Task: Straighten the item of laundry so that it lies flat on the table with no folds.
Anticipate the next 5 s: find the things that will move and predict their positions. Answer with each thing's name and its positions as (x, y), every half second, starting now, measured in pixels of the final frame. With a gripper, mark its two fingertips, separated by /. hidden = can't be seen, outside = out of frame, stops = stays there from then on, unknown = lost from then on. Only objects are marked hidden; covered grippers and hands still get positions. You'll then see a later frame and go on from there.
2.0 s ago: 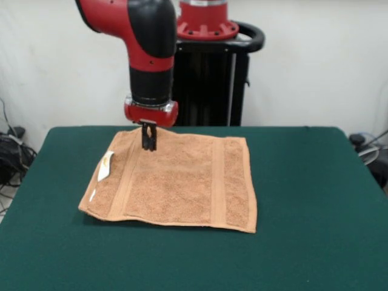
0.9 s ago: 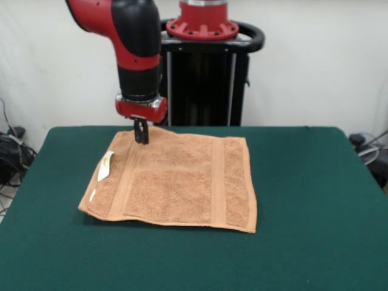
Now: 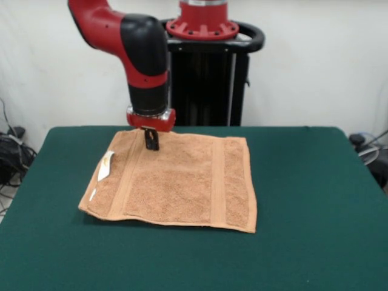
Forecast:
orange towel: (174, 178) (173, 177) (170, 175) (167, 173) stops
gripper: (155, 149)/(155, 149) (153, 147)/(153, 147) (149, 146)/(149, 146) (142, 143)/(142, 143) (129, 141)/(129, 141) (114, 140)/(114, 140) (91, 142)/(91, 142) (82, 137)/(82, 137) (77, 141)/(77, 141) (83, 142)/(83, 142) (65, 139)/(65, 139)

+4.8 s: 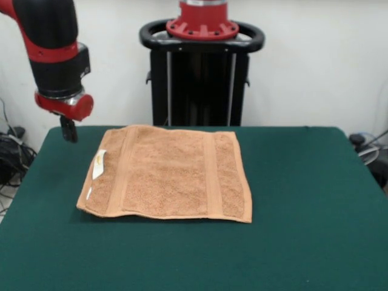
gripper: (73, 140)/(73, 140) (32, 138)/(32, 138) (21, 138)/(21, 138) (36, 150)/(36, 150) (41, 165)/(41, 165) (52, 177)/(52, 177) (57, 179)/(57, 179) (70, 184)/(70, 184) (87, 196)/(87, 196) (77, 209)/(77, 209) (61, 197)/(61, 197)

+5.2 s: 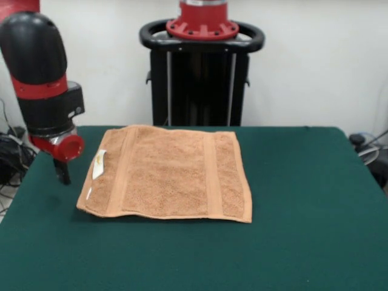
gripper: (65, 184)/(65, 184) (92, 163)/(92, 163) (104, 174)/(104, 174) (114, 187)/(114, 187) (114, 187)/(114, 187) (111, 184)/(111, 184) (95, 162)/(95, 162) (80, 159)/(80, 159) (67, 188)/(67, 188) (70, 193)/(70, 193) (69, 181)/(69, 181)

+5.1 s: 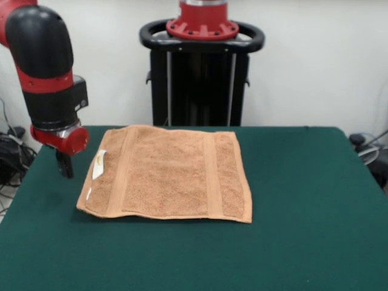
orange towel: (167, 173) (167, 173) (167, 173) (167, 173) (167, 173) (166, 176) (162, 182) (159, 188) stops
gripper: (69, 179)/(69, 179) (85, 177)/(85, 177) (96, 190)/(96, 190) (96, 194)/(96, 194) (96, 194)/(96, 194) (96, 197)/(96, 197) (94, 211)/(94, 211) (93, 225)/(93, 225) (93, 221)/(93, 221) (94, 190)/(94, 190) (56, 202)/(56, 202)

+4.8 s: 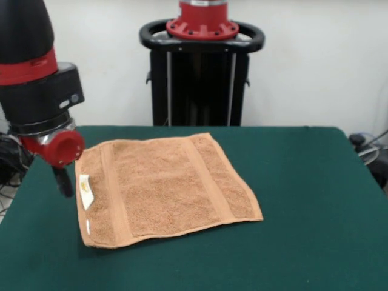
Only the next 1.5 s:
gripper: (69, 193)/(69, 193) (42, 222)/(42, 222) (46, 228)/(46, 228) (10, 201)/(10, 201)

